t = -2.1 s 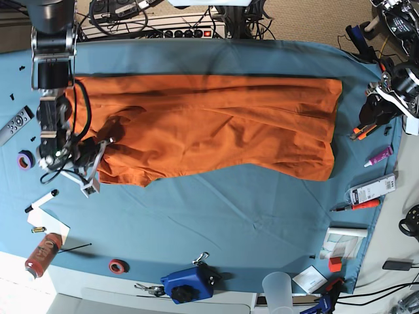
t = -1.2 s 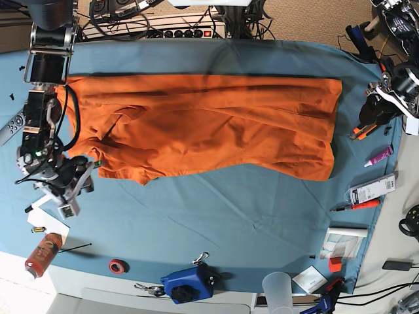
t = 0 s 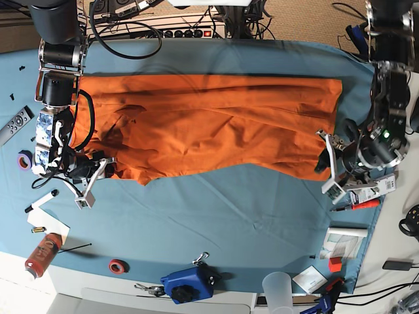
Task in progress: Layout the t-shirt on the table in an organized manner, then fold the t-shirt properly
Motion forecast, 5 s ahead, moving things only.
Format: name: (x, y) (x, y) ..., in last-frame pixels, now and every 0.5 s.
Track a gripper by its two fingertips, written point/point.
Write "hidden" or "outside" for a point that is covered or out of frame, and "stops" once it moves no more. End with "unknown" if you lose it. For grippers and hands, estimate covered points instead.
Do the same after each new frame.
orange t-shirt: (201, 125) (201, 125) (201, 126) (201, 132) (200, 135) (199, 132) (198, 123) (199, 118) (201, 115) stops
robot's left gripper: (331, 188)/(317, 175) (332, 177)/(319, 169) (321, 172)/(320, 172) (351, 191)/(350, 191) (341, 187)/(340, 186) (344, 179)/(343, 179) (353, 160)/(352, 160) (340, 124)/(339, 124) (338, 118)/(338, 118) (346, 122)/(335, 120) (334, 124)/(319, 119)
robot's right gripper: (114, 164)/(104, 166) (114, 164)/(104, 166) (109, 165)/(108, 165) (82, 190)/(81, 190) (85, 190)/(84, 190) (89, 183)/(88, 183) (87, 164)/(86, 164) (81, 132)/(80, 132) (80, 111)/(79, 111) (85, 100)/(77, 102) (85, 101)/(77, 102)

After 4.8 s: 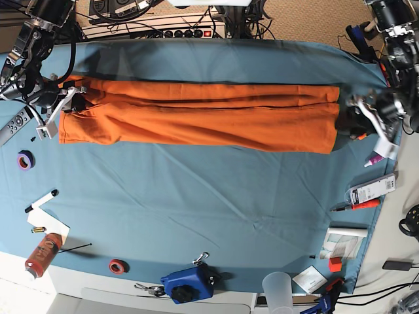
orange t-shirt: (202, 114) (201, 114) (200, 115) (210, 116) (223, 118) (209, 118) (190, 118) (184, 119) stops
robot's left gripper: (352, 135)/(338, 131) (326, 122)/(311, 121) (300, 113)/(296, 113) (349, 131)/(347, 131) (347, 136)/(346, 135) (318, 132)/(316, 130) (251, 134)/(248, 132) (216, 134)/(214, 132) (206, 145)/(193, 134) (241, 157)/(240, 157) (211, 121)/(210, 121)
robot's right gripper: (85, 101)/(77, 102) (85, 101)/(77, 102) (85, 101)/(77, 102) (84, 112)/(76, 113) (79, 125)/(71, 126) (83, 125)/(75, 126) (98, 122)/(90, 123) stops

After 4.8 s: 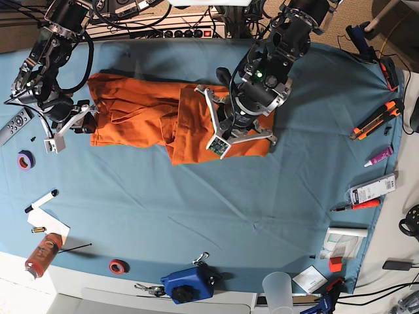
orange t-shirt: (182, 118) (181, 118) (180, 117) (179, 117) (179, 117) (180, 117) (179, 117) (162, 119) (127, 127) (119, 131) (131, 128)
robot's left gripper: (218, 140)/(218, 140) (194, 117)/(194, 116) (238, 139)/(237, 139) (244, 133)/(244, 133) (244, 134)/(244, 134) (244, 134)/(244, 134) (244, 134)/(244, 134) (239, 134)/(239, 133) (249, 143)/(249, 143) (276, 139)/(275, 139) (275, 139)/(275, 139)
robot's right gripper: (97, 124)/(89, 124) (103, 131)/(96, 132) (98, 138)/(90, 139) (89, 130)/(74, 132) (102, 121)/(90, 121) (120, 113)/(110, 110) (148, 111)/(139, 111) (92, 122)/(90, 122) (55, 139)/(52, 139) (90, 139)/(88, 140) (120, 129)/(117, 131)

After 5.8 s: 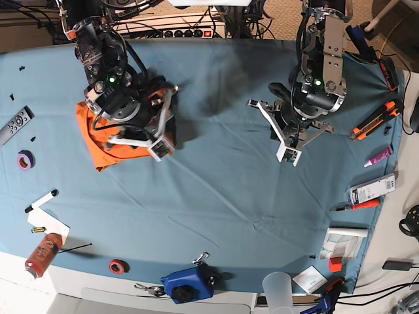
orange t-shirt: (127, 125) (128, 124) (130, 123) (130, 123) (130, 122) (129, 122) (128, 122) (128, 122) (131, 119) (156, 114) (218, 142)
robot's left gripper: (274, 141)/(274, 141) (225, 138)/(225, 138) (158, 120)/(158, 119) (163, 128)/(153, 116) (163, 128)/(153, 116) (180, 135)/(153, 122) (173, 131)/(146, 122) (176, 123)/(152, 118) (161, 114)/(158, 113) (192, 114)/(190, 113) (260, 157)/(257, 155)
robot's right gripper: (165, 124)/(153, 132) (110, 156)/(109, 156) (106, 131)/(105, 131) (117, 136)/(116, 136) (149, 137)/(149, 137) (73, 146)/(72, 146) (55, 131)/(54, 131) (69, 126)/(69, 126) (92, 130)/(91, 130) (82, 131)/(81, 131) (82, 131)/(81, 131)

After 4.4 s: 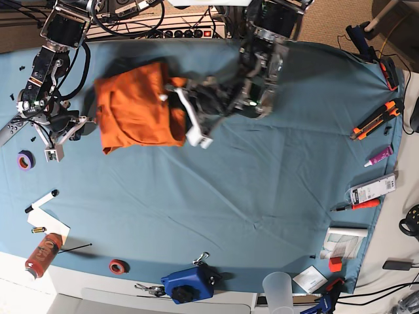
orange t-shirt: (139, 107) (224, 142) (196, 141) (179, 143) (177, 149) stops
robot's left gripper: (177, 108)/(175, 107) (259, 151)/(256, 149) (226, 175)/(225, 172) (189, 179)/(189, 176) (196, 209)/(189, 196) (246, 232)/(246, 232) (310, 232)/(310, 232) (328, 186)/(328, 186) (322, 150)/(321, 150) (347, 114)/(347, 114) (362, 55)/(362, 55)
robot's right gripper: (82, 131)/(81, 131) (82, 131)/(81, 131) (82, 129)/(81, 129) (82, 129)/(81, 129) (82, 129)/(81, 129) (108, 141)/(107, 141) (139, 176)/(139, 176) (200, 150)/(199, 151) (174, 165)/(173, 166) (136, 114)/(136, 114) (138, 39)/(138, 39)

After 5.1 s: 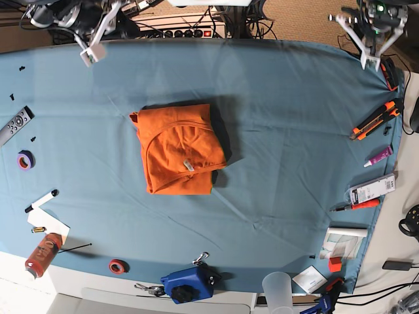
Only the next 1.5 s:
robot's left gripper: (361, 43)/(361, 43) (354, 1)/(353, 1) outside outside
robot's right gripper: (139, 28)/(138, 28) outside outside outside

